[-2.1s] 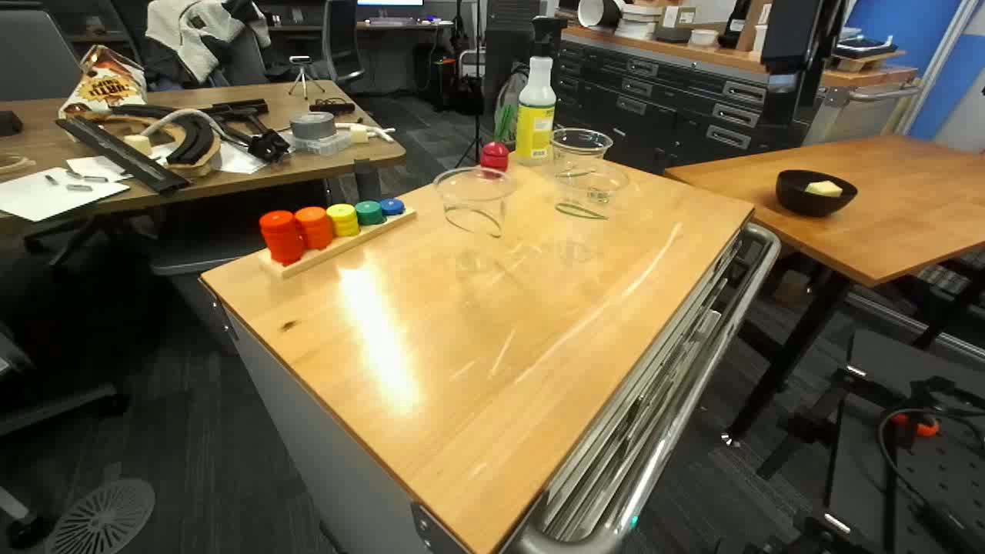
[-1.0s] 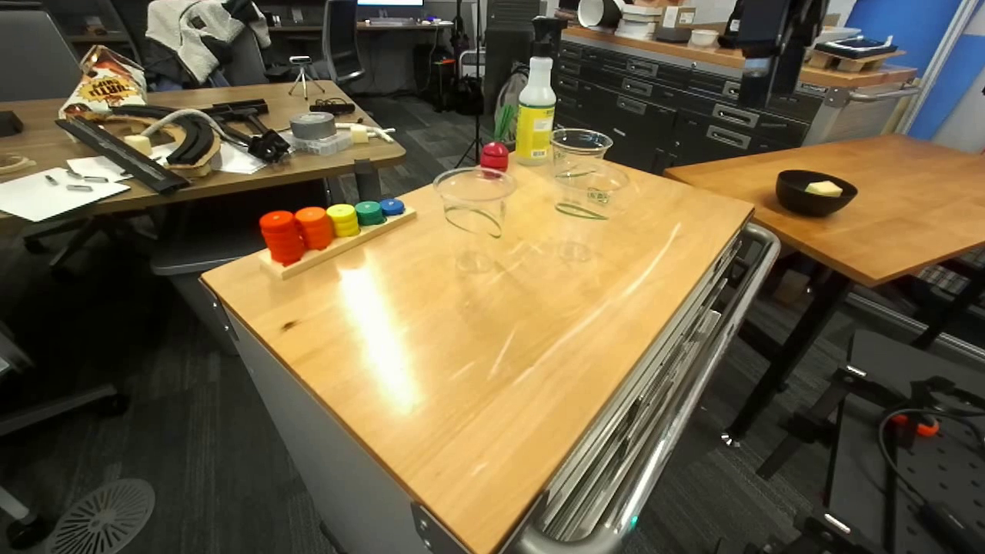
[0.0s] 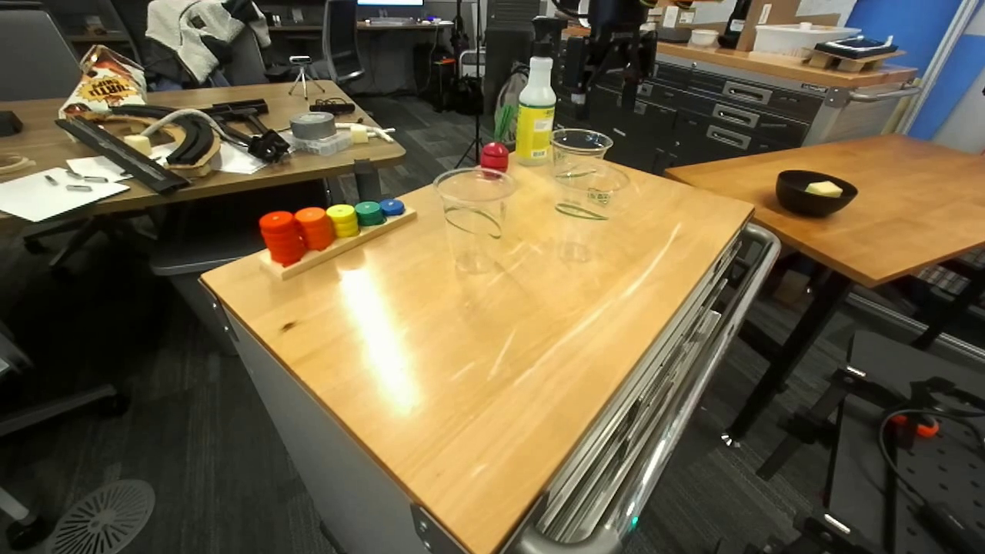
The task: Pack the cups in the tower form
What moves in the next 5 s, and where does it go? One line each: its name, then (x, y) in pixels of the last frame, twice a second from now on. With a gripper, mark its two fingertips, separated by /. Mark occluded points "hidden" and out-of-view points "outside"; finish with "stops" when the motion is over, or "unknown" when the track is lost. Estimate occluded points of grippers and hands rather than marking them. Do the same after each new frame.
clear plastic cup with green stripe: (577, 169) (577, 169) (576, 168) (574, 141) (571, 83) (570, 31) (600, 56) (607, 99) (606, 130) (603, 155) (592, 185)
gripper: (625, 114)/(584, 124) (622, 128)/(582, 139) (613, 152)/(595, 156) (595, 139)/(592, 140) (593, 91)/(590, 90) outside (635, 22)/(633, 20) (633, 81)/(630, 79) (636, 106)/(634, 104) (630, 127)/(628, 125) (612, 149)/(611, 148)

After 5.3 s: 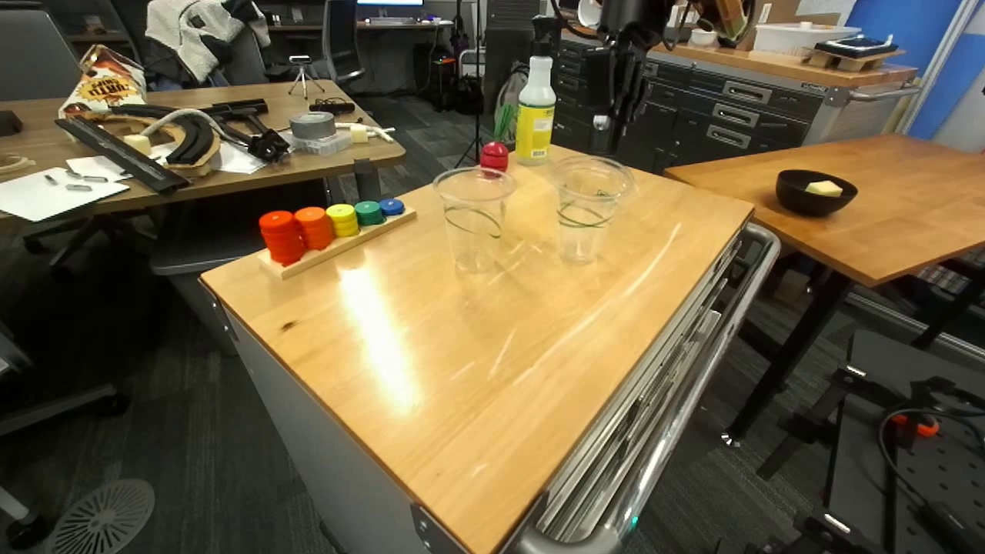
clear plastic cup with green stripe: (585, 205) (586, 208) (588, 210) (588, 210) (588, 211) (588, 211) (586, 202) (601, 203) (553, 146) (501, 85) (473, 97)
clear plastic cup with green logo: (586, 212) (586, 213) (588, 214) (588, 215) (588, 215) (588, 215) (586, 206) (601, 208) (553, 151) (501, 91) (473, 103)
gripper: (609, 159)/(602, 156) (616, 138)/(593, 129) (630, 140)/(605, 139) (632, 160)/(611, 165) (631, 173)/(608, 181) (616, 186)/(593, 195) (611, 180)/(605, 182) (622, 178)/(618, 180) (593, 92)/(589, 92) (534, 46)/(529, 44) (507, 77)/(502, 75)

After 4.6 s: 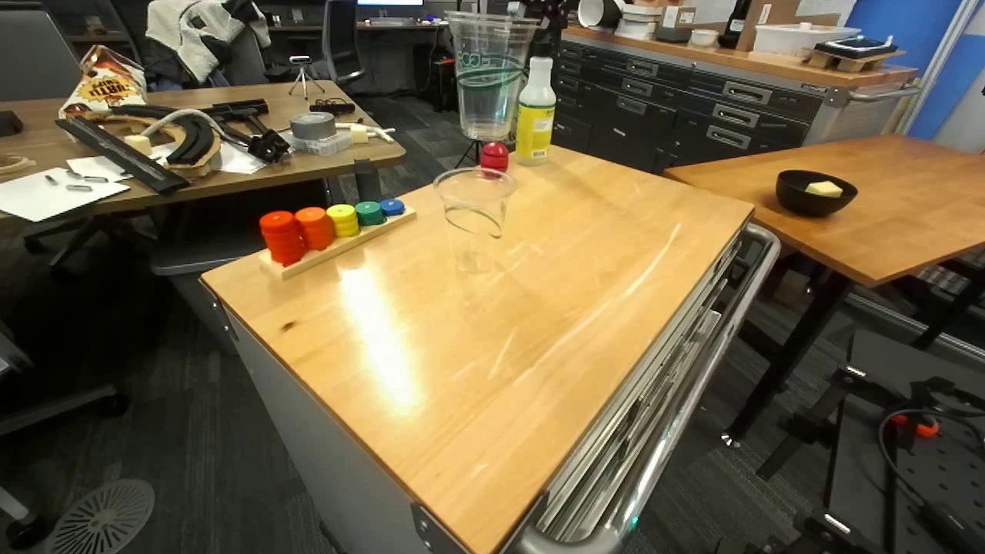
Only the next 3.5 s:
clear plastic cup with green stripe: (491, 72) (474, 99) (480, 111) (487, 136) (474, 166) (480, 200) (482, 211) (482, 211)
clear plastic cup with green logo: (491, 79) (474, 105) (480, 117) (487, 142) (474, 172) (480, 205) (482, 215) (482, 215)
gripper: (524, 54)/(519, 52) (507, 79)/(502, 77) (514, 89)/(509, 88) (521, 114)/(517, 113) (503, 144)/(499, 144) (510, 153)/(494, 155) (528, 116)/(491, 121) (605, 39)/(557, 40)

